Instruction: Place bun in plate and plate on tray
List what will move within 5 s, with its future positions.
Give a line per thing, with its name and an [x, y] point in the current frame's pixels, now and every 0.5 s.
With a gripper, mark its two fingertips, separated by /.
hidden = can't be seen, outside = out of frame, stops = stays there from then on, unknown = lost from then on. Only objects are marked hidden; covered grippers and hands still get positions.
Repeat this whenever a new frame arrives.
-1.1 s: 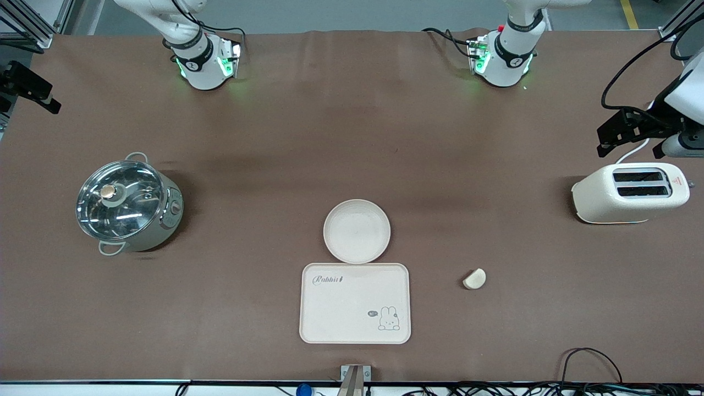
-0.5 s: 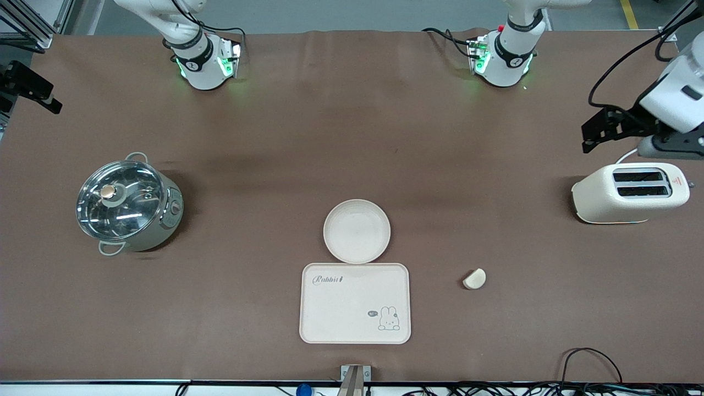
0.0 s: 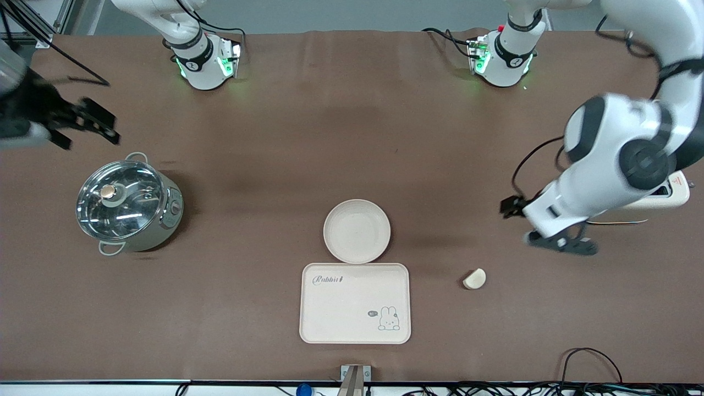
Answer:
pale bun: [474, 279] [474, 279] [474, 279] [467, 279] [462, 278] hidden hidden hidden [384, 252] [380, 281] [375, 309]
round cream plate: [356, 231] [356, 231] [356, 231] [356, 231] [356, 231] [356, 231] [356, 231] [360, 235] [361, 251] [355, 278] [349, 305]
robot's left gripper: [507, 214]/[545, 221] [469, 252]/[498, 266] [466, 264]/[492, 282] [468, 272]/[483, 282] [436, 265]/[441, 266] [368, 229]/[374, 229] [351, 231]/[373, 228] [403, 237]/[436, 239] [523, 209]/[569, 214] [547, 160]/[596, 162] [569, 157]/[615, 155]
robot's right gripper: [73, 146]/[117, 141] [188, 207]/[222, 206] [272, 217]/[302, 220] [295, 219]/[323, 221] [303, 226]/[329, 227] [311, 228]/[332, 228] [322, 230]/[326, 230] [329, 231]/[330, 231] [333, 242]/[335, 243] [332, 280]/[334, 280] [316, 298]/[318, 299]

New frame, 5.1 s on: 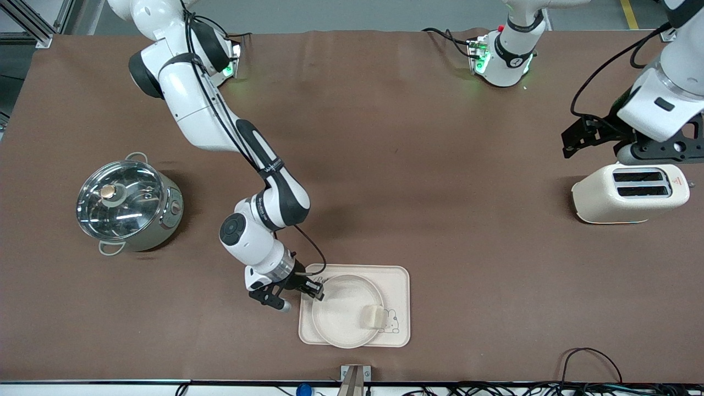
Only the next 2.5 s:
robot's right gripper: [315, 296]/[322, 298] [314, 281]/[338, 288] [259, 257]/[291, 263] [139, 210]/[177, 218] [49, 153]/[93, 156] outside/[44, 135]

